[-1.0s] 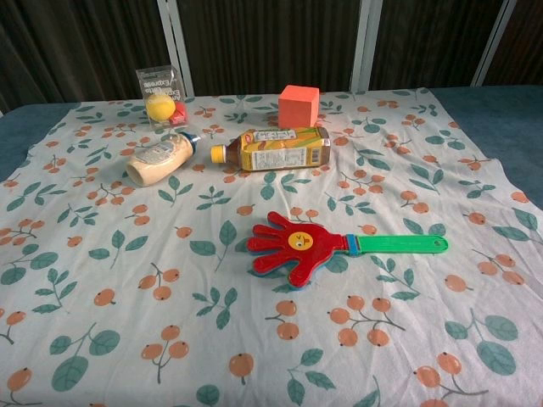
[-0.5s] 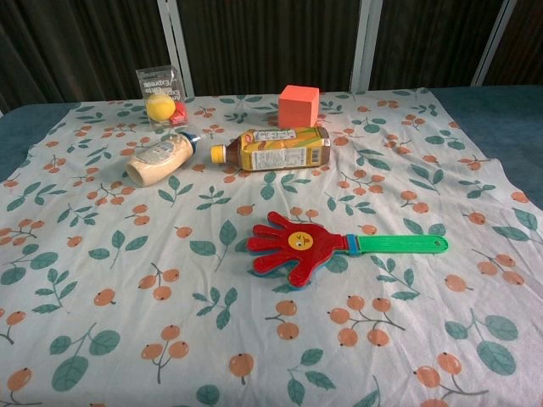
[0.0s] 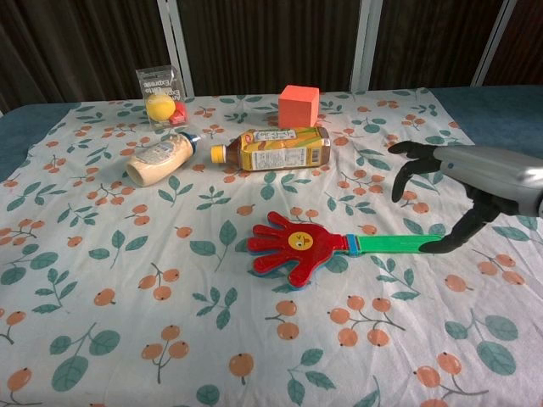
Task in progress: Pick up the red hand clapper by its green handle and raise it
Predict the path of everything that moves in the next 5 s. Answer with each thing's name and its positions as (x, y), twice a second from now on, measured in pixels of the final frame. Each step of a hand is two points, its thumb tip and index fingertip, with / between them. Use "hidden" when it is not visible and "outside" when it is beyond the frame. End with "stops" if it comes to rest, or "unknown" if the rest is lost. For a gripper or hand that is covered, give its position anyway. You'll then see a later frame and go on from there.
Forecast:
red hand clapper with green handle: (336, 247) (336, 247) (336, 247) (336, 247) (330, 239) (321, 220) (317, 193) (396, 58) (344, 114) (373, 151) (471, 34)
five-fingered robot hand: (421, 248)/(395, 199) (387, 255)/(372, 225) (376, 257)/(366, 232) (373, 257)/(364, 234) (366, 249)/(360, 225) (355, 230)/(352, 207) (348, 208)/(349, 188) (407, 77)/(407, 67) (382, 138)/(381, 119) (394, 153)/(393, 139) (449, 17)/(450, 21)

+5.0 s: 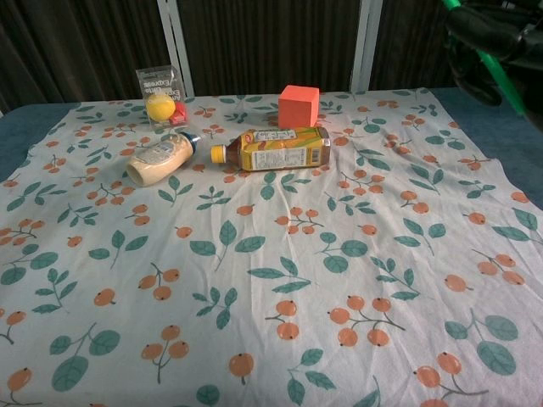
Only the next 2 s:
red hand clapper with green handle: (471, 34) (339, 185) (344, 224) (342, 235) (342, 235)
five-fingered robot hand: (449, 17)/(450, 21) (373, 192)/(372, 169) (378, 223)/(353, 172) (428, 212)/(396, 122) outside

